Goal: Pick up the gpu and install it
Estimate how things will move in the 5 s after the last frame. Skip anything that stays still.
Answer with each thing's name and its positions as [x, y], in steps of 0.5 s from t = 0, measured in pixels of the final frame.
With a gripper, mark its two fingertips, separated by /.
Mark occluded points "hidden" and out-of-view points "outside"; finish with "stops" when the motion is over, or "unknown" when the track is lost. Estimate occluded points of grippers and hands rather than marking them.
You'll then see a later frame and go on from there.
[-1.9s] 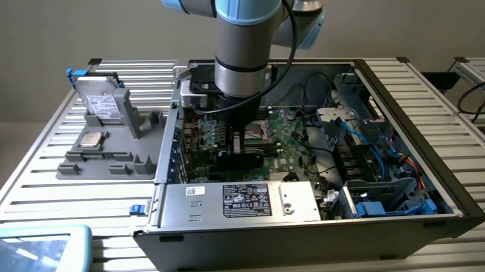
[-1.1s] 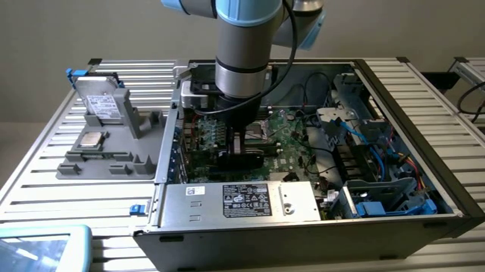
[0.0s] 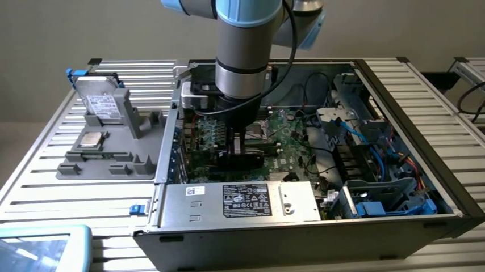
gripper: [231, 158]/[231, 165] [231, 158]/[231, 165] [231, 155]/[231, 167] [230, 149]/[232, 168] [230, 143]/[231, 162] [227, 136]/[228, 154] [225, 131]/[227, 150] [225, 131]/[227, 150] [225, 131]/[227, 150] [225, 132]/[227, 150] [226, 137]/[226, 146]

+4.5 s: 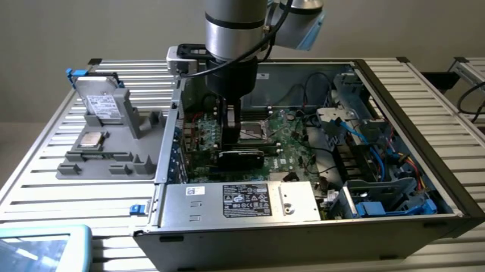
gripper: [225, 132]/[227, 150] [226, 137]/[226, 146] [226, 141]/[226, 142] [226, 141]/[226, 142] [225, 142]/[225, 142] [222, 142]/[222, 142] [222, 144]/[222, 144] [221, 144]/[221, 144] [218, 145]/[218, 146] stops

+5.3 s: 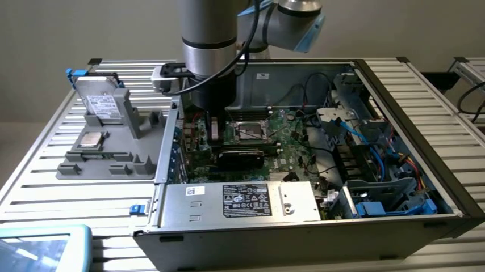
gripper: [217, 150]/[217, 150] [217, 151]/[217, 152] [217, 148]/[217, 148] [224, 147]/[224, 147] [231, 148]/[231, 148] [237, 148]/[237, 148] [236, 149]/[236, 149] [236, 149]/[236, 149] [235, 150]/[235, 150] [235, 152]/[235, 152] [235, 146]/[235, 146]

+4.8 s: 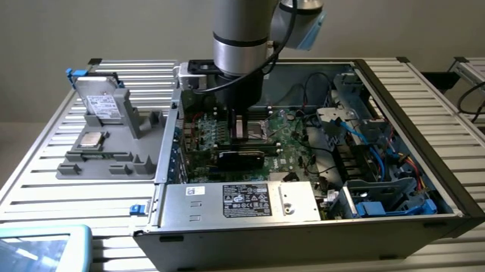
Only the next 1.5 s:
gripper: [235, 149]/[235, 149] [235, 141]/[235, 141] [235, 137]/[235, 137] [235, 137]/[235, 137]

